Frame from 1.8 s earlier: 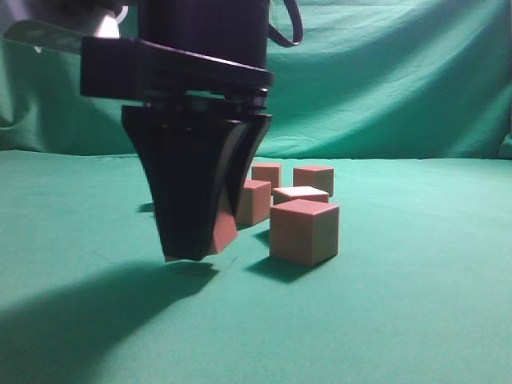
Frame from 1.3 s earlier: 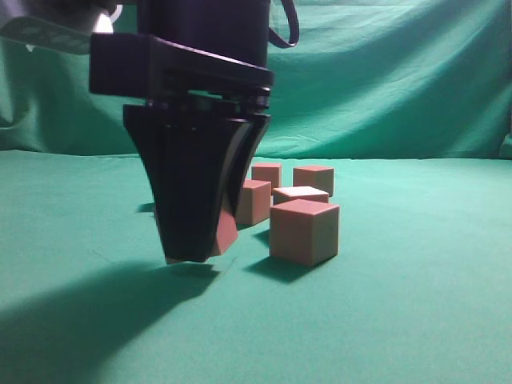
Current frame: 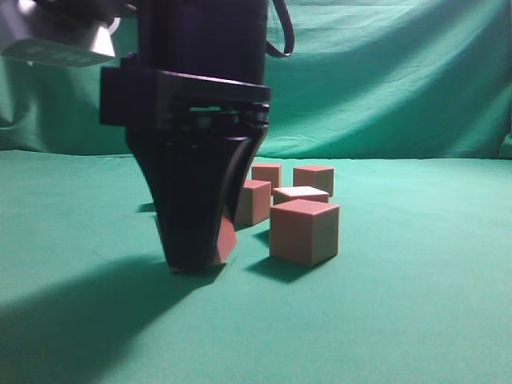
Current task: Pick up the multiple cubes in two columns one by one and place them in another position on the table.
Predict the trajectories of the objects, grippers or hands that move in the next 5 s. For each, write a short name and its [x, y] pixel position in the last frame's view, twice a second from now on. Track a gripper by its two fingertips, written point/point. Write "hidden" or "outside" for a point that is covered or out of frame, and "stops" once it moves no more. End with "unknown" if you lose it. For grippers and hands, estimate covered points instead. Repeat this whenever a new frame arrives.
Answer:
black robot gripper: [190, 267]/[206, 247] [188, 270]/[210, 248] [185, 272]/[213, 249] [172, 287]/[223, 243] [149, 234]/[214, 190] outside outside outside outside outside outside

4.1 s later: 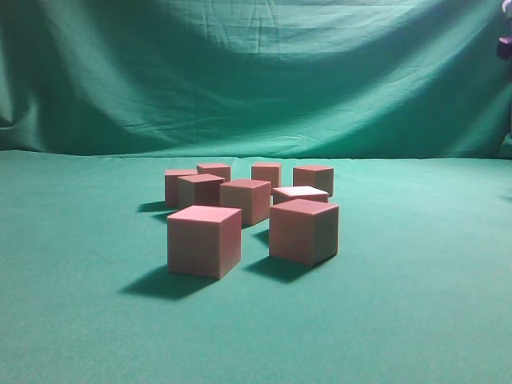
pink cube: hidden hidden hidden hidden hidden hidden hidden hidden [56, 84] [109, 137] [115, 183]
black robot gripper: outside outside outside outside outside outside outside outside [29, 109]/[84, 96] [74, 157]/[131, 145] [82, 204]/[138, 191]

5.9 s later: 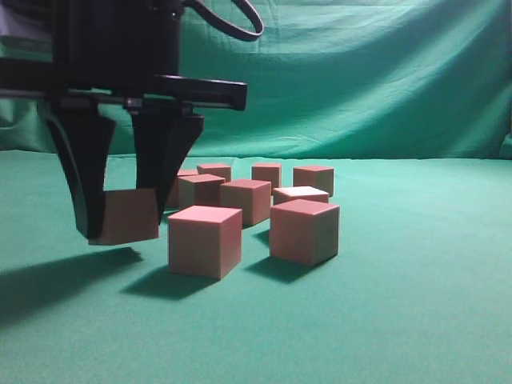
pink cube: [122, 217] [122, 224] [126, 223] [128, 229] stops

